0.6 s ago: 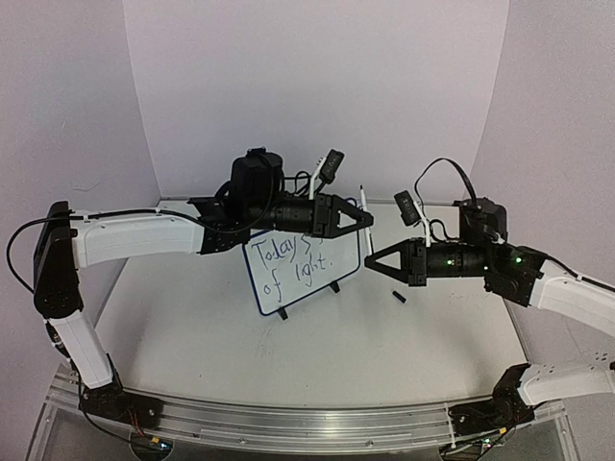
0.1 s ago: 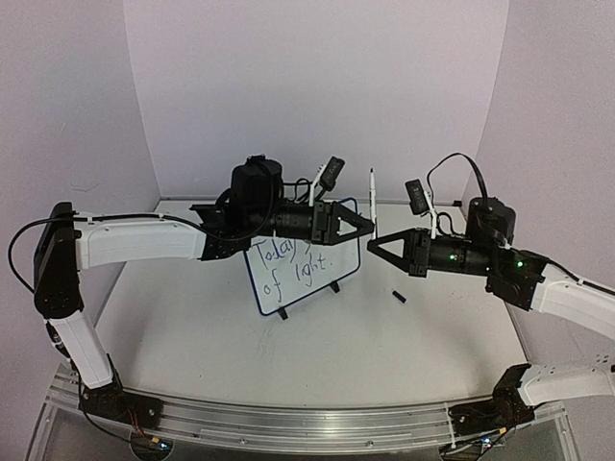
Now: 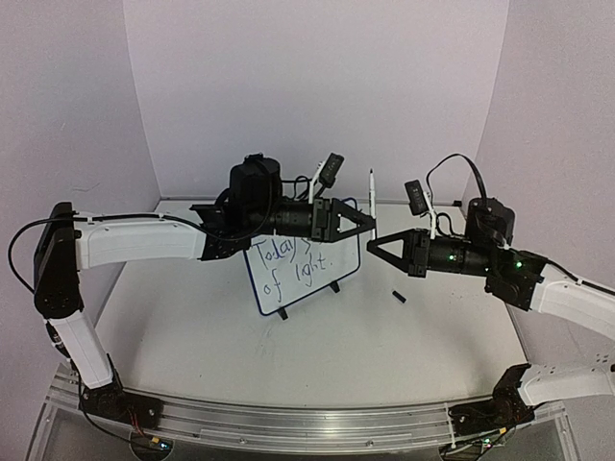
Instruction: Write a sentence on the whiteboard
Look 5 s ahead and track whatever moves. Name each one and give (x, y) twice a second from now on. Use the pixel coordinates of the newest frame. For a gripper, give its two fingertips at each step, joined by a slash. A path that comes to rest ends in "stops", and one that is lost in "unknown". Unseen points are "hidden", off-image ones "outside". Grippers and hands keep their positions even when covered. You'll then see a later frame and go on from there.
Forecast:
white marker pen: (373, 207) (369, 213) (364, 218) (360, 223) (337, 226) (323, 238) (318, 246) (316, 244) (314, 244) (312, 245) (313, 250)
dark marker cap: (399, 297) (399, 297) (399, 297) (399, 297) (399, 297) hidden hidden hidden hidden (403, 281) hidden
left gripper: (375, 224)/(374, 221) (372, 229)/(371, 226) (369, 235)/(368, 232) (367, 240)/(365, 237) (342, 245)/(340, 242) (326, 257)/(325, 253) (321, 264)/(320, 260) (318, 263)/(317, 260) (316, 264)/(315, 260) (314, 266)/(313, 261) (315, 270)/(314, 266)
right gripper: (366, 247)/(368, 243) (368, 249)/(372, 245) (370, 250)/(376, 247) (372, 252)/(380, 249) (380, 278)/(390, 275) (377, 291)/(394, 291) (375, 291)/(396, 295) (381, 284)/(402, 290) (388, 280)/(405, 286) (395, 280)/(405, 282) (399, 274)/(407, 276)

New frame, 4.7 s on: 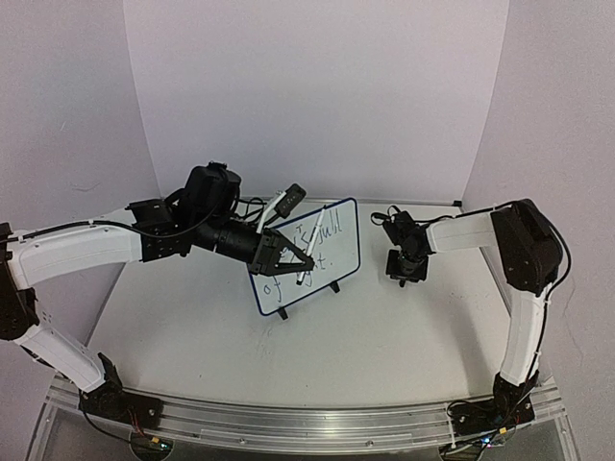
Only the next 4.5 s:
white marker pen: (311, 246) (314, 255) (316, 263) (319, 271) (320, 274) (304, 333) (302, 352) (305, 364) stops
left gripper: (313, 266)/(312, 261) (316, 274)/(315, 270) (318, 283)/(317, 279) (321, 290)/(320, 286) (320, 293)/(320, 288) (292, 349)/(298, 344) (287, 363)/(288, 357) (275, 352)/(277, 344) (231, 307)/(231, 302) (184, 247)/(179, 240)
right gripper: (397, 279)/(406, 281) (401, 269)/(409, 271) (405, 258)/(412, 260) (422, 250)/(428, 252) (431, 267)/(437, 268) (437, 262)/(439, 257) (436, 259)/(437, 252) (434, 257)/(434, 249) (440, 256)/(440, 250) (456, 251)/(455, 242)

